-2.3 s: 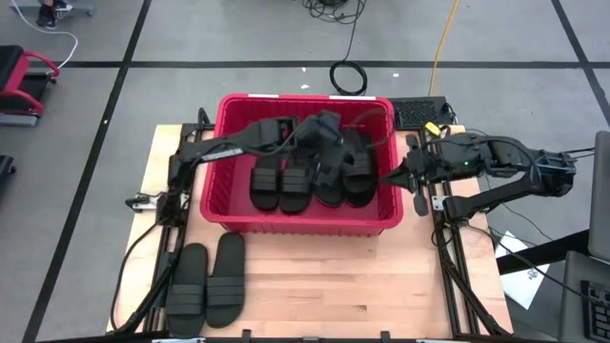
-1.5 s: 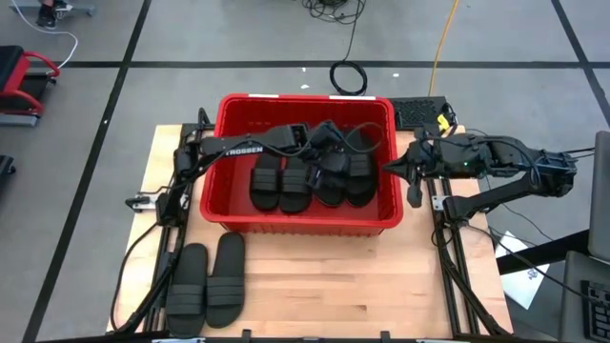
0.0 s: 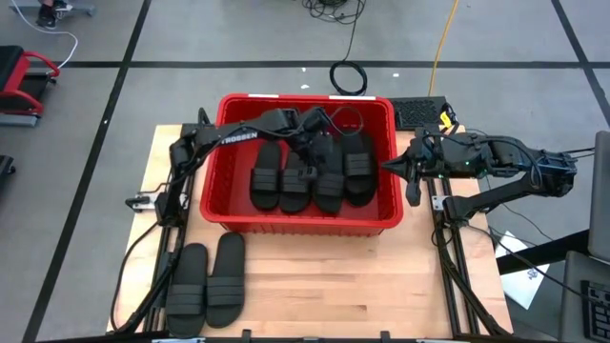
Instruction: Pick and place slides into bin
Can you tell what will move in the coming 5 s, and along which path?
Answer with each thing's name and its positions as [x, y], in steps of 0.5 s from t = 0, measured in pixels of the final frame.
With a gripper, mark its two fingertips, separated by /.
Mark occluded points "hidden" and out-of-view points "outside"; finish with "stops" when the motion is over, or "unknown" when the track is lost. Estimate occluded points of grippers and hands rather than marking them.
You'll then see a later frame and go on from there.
black slide sandal: [329, 174] [329, 176] [329, 177] [330, 167] [329, 159] stops
robot's left gripper: [326, 162]/[324, 174] [330, 166]/[327, 179] [331, 173]/[328, 182] [331, 172]/[331, 172] [328, 155]/[328, 155] [332, 152]/[329, 162] [330, 139]/[325, 155] [254, 187]/[254, 188] [240, 254]/[240, 254] [223, 259]/[223, 259] [217, 266]/[217, 266]
robot's right gripper: [381, 166]/[381, 166] [381, 166]/[381, 166] [380, 166]/[380, 166] [380, 166]/[380, 166] [380, 166]/[380, 166] [380, 166]/[380, 166] [380, 167]/[380, 166] [373, 191]/[373, 191] [353, 213]/[353, 213] [338, 232]/[338, 232] [321, 238]/[321, 238]

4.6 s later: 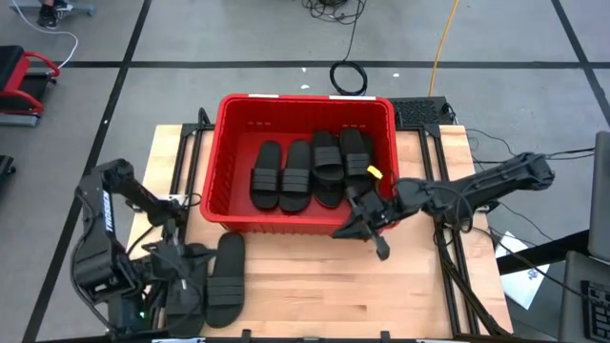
black slide sandal: [226, 280] [226, 280] [226, 280] [226, 280] [226, 280] [226, 280] [226, 280] [228, 265] [233, 221] [238, 176] [266, 162]
robot's left gripper: [220, 254]/[220, 254] [222, 264]/[222, 264] [260, 258]/[260, 258] [246, 257]/[246, 257] [220, 287]/[220, 287] [220, 276]/[216, 288] [226, 280]/[221, 297] [222, 296]/[218, 306] [221, 315]/[221, 315] [244, 208]/[244, 208] [268, 164]/[268, 165]
robot's right gripper: [334, 236]/[334, 236] [321, 239]/[321, 239] [322, 222]/[322, 222] [344, 203]/[344, 203] [348, 179]/[348, 179] [348, 170]/[348, 170] [350, 166]/[350, 166] [352, 162]/[352, 162] [354, 153]/[354, 153] stops

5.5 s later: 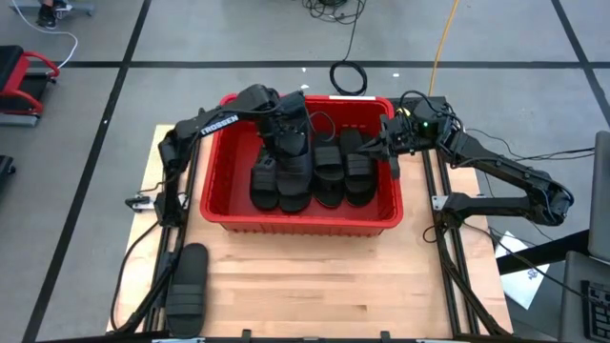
black slide sandal: [294, 149] [293, 160] [294, 169] stops
robot's left gripper: [286, 168]/[286, 168] [276, 184]/[276, 184] [286, 186]/[286, 186] [290, 187]/[289, 188] [294, 175]/[291, 180] [299, 155]/[294, 167] [292, 147]/[289, 161] [276, 149]/[276, 150] [264, 194]/[264, 194] [234, 272]/[234, 272] [197, 293]/[197, 293]
robot's right gripper: [356, 150]/[356, 150] [356, 150]/[356, 150] [356, 150]/[356, 150] [356, 150]/[356, 150] [356, 150]/[356, 150] [356, 150]/[356, 150] [356, 150]/[356, 150] [359, 145]/[359, 145] [363, 148]/[363, 148] [363, 139]/[363, 139] [364, 135]/[364, 135]

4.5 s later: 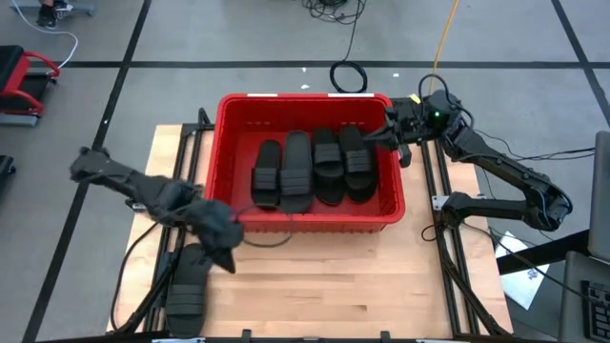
black slide sandal: [188, 291] [188, 291] [188, 291] [188, 291] [188, 291] [200, 293] [233, 250] [242, 159] [255, 149] [253, 153] [259, 159]
robot's left gripper: [234, 272]/[234, 272] [197, 293]/[197, 293] [195, 285]/[193, 292] [186, 285]/[184, 302] [187, 297]/[185, 304] [195, 308]/[195, 308] [231, 286]/[231, 286] [252, 161]/[252, 162] [271, 166]/[271, 166] [248, 160]/[248, 160] [255, 170]/[255, 170]
robot's right gripper: [363, 139]/[363, 139] [364, 135]/[364, 135] [364, 137]/[364, 137] [364, 138]/[364, 138] [364, 138]/[364, 138] [364, 138]/[364, 138] [364, 138]/[364, 138] [364, 138]/[364, 138] [364, 138]/[364, 138] [361, 128]/[361, 128] [357, 126]/[357, 126]

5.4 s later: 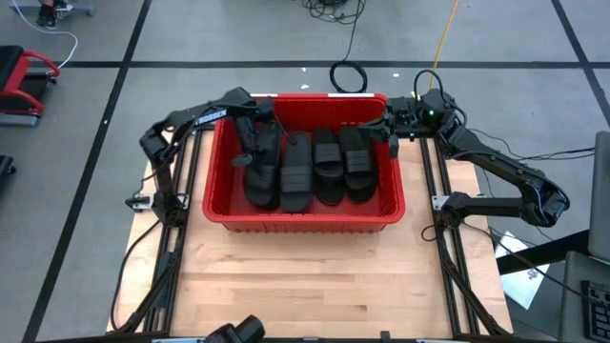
robot's left gripper: [262, 174]/[262, 174] [267, 172]/[267, 172] [269, 170]/[269, 171] [270, 164]/[268, 171] [266, 155]/[264, 167] [266, 148]/[263, 160] [276, 148]/[275, 149] [250, 140]/[250, 140] [234, 156]/[234, 156] [216, 159]/[216, 159] [214, 157]/[214, 157]
robot's right gripper: [358, 126]/[358, 126] [358, 126]/[358, 126] [358, 126]/[358, 126] [358, 126]/[358, 126] [358, 126]/[358, 126] [358, 126]/[358, 126] [387, 130]/[387, 130] [386, 153]/[386, 153] [386, 168]/[386, 168] [387, 172]/[387, 172] [387, 173]/[387, 173]

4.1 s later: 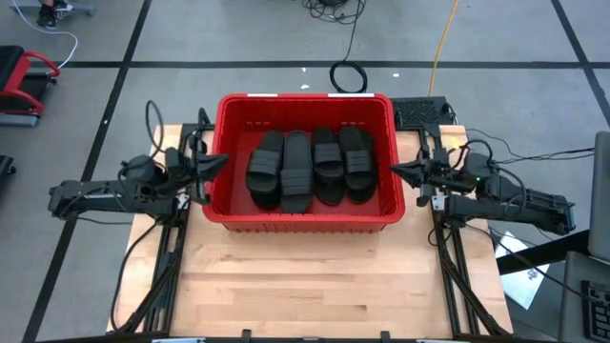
robot's left gripper: [228, 157]/[228, 157] [216, 159]/[216, 159] stops
robot's right gripper: [389, 167]/[389, 167] [387, 174]/[387, 174] [387, 174]/[387, 174] [386, 181]/[386, 181] stops

